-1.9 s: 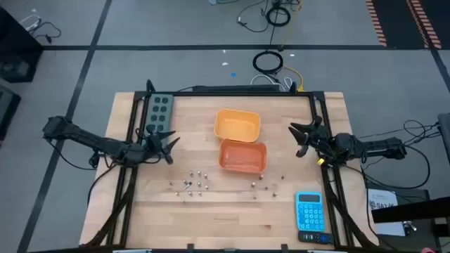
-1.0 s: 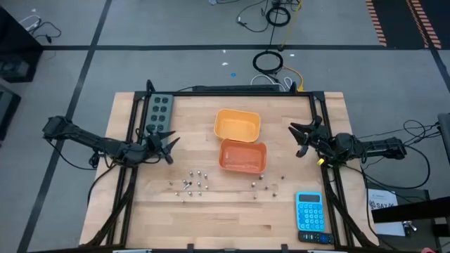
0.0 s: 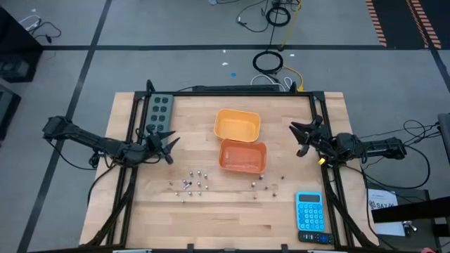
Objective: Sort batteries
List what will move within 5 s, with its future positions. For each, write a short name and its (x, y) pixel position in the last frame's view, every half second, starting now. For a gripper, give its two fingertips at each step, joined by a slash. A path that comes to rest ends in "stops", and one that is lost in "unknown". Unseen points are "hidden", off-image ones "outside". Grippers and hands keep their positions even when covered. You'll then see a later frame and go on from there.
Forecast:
black battery: (274, 195) (274, 195) (274, 195) (274, 195) (274, 195) (274, 195) (274, 195) (274, 195) hidden hidden (271, 181)
robot's left gripper: (176, 132)/(180, 138) (176, 132)/(180, 138) (176, 132)/(180, 138) (175, 130)/(180, 136) (172, 126)/(177, 131) (170, 123)/(175, 128) (179, 125)/(183, 131) (189, 130)/(194, 140) stops
robot's right gripper: (289, 126)/(291, 123) (288, 129)/(289, 127) (287, 132)/(288, 129) (287, 132)/(288, 129) (285, 139)/(286, 135) (275, 156)/(275, 151) (270, 184)/(270, 175) (274, 196)/(275, 187) (275, 197)/(276, 188) (273, 195)/(273, 193) (274, 189)/(274, 187)

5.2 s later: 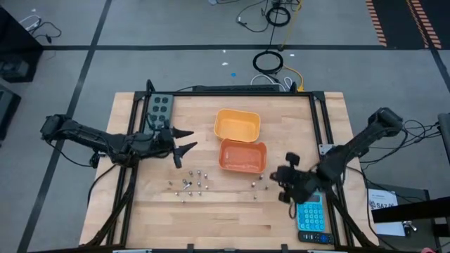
black battery: (271, 181) (264, 172) (257, 163) (250, 155) stops
black battery: hidden hidden hidden hidden (283, 178) (279, 175) (263, 166) (250, 165) (251, 161) stops
black battery: (266, 188) (266, 188) (266, 188) (266, 188) (266, 188) (266, 188) (266, 188) (266, 188) (266, 188) (266, 188) (263, 177)
robot's right gripper: (270, 175)/(271, 173) (251, 155)/(252, 148) (269, 169)/(270, 161) (279, 178)/(282, 171) (279, 177)/(283, 171) (279, 176)/(279, 176) (264, 156)/(265, 155) (254, 164)/(257, 156) (267, 187)/(269, 180) (263, 189)/(266, 182) (265, 186)/(265, 186)

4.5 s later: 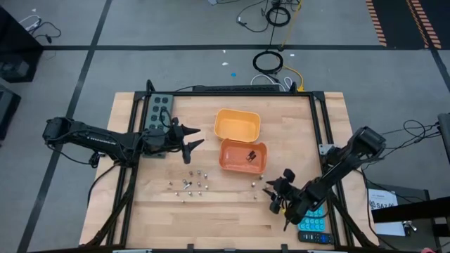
black battery: (266, 188) (263, 177) (259, 165) stops
black battery: (261, 177) (261, 177) (261, 177) (261, 177) (261, 177) (261, 177) (262, 175) (267, 167) (254, 162) (238, 164) (234, 164)
robot's right gripper: (263, 189)/(266, 182) (265, 186)/(265, 186) (259, 157)/(261, 154) (262, 171)/(266, 163) (263, 181)/(268, 175) (259, 179)/(264, 173) (258, 176)/(261, 173) (269, 166)/(270, 165) (257, 163)/(261, 156) (257, 188)/(259, 180) (255, 196)/(257, 189)

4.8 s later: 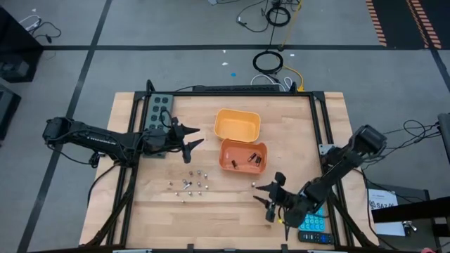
black battery: (255, 197) (253, 197) (252, 197) (251, 197) (250, 169) (253, 162) stops
black battery: (253, 185) (253, 185) (253, 185) (253, 185) (253, 185) (253, 185) (253, 185) (253, 185) (252, 184) (246, 179) (247, 167)
robot's left gripper: (200, 129)/(204, 139) (200, 129)/(204, 139) (200, 129)/(204, 139) (201, 130)/(204, 140) (204, 140)/(205, 150) (205, 139)/(207, 148) (204, 152)/(206, 163) (198, 162)/(200, 174) (197, 162)/(200, 174) (197, 166)/(199, 177) (190, 173)/(192, 183)
robot's right gripper: (254, 195)/(256, 188) (255, 200)/(257, 193) (252, 199)/(254, 192) (249, 196)/(249, 195) (248, 159)/(249, 157) (249, 168)/(252, 160) (254, 189)/(256, 182) (250, 186)/(252, 179) (248, 186)/(249, 183) (245, 170)/(246, 169) (244, 157)/(248, 149)

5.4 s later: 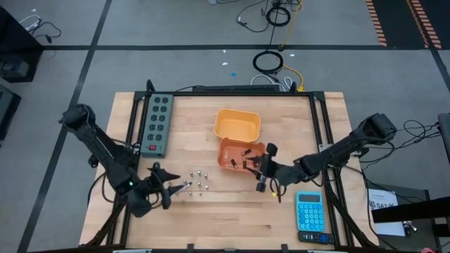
silver battery: (170, 183) (170, 183) (170, 183) (170, 183) (170, 183) (171, 182) (175, 170) (189, 151) (209, 131) (223, 129) (247, 133)
robot's left gripper: (181, 178)/(184, 187) (178, 192)/(179, 202) (176, 195)/(176, 206) (164, 189)/(168, 197) (167, 178)/(171, 186) (171, 179)/(172, 181) (174, 172)/(174, 174) (190, 153)/(191, 154) (211, 129)/(212, 130) (225, 123)/(226, 128) (205, 155)/(205, 162)

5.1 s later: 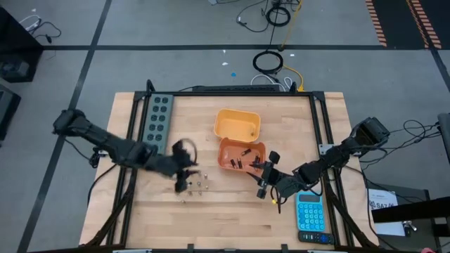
silver battery: (190, 193) (190, 193) (190, 193) (190, 193) hidden hidden (217, 143) (223, 130) (228, 125) (232, 132) (235, 139)
robot's left gripper: (198, 165)/(199, 172) (184, 188)/(186, 195) (188, 192)/(191, 201) (192, 188)/(195, 197) (193, 191)/(194, 194) (193, 188)/(194, 190) (211, 157)/(211, 159) (225, 123)/(226, 125) (226, 122)/(228, 132) (205, 163)/(206, 173) (186, 175)/(190, 184)
robot's right gripper: (247, 171)/(249, 165) (247, 172)/(250, 166) (247, 172)/(250, 166) (247, 172)/(250, 166) (247, 172)/(250, 166) (247, 172)/(250, 166) (246, 174)/(249, 168) (248, 180)/(250, 174) stops

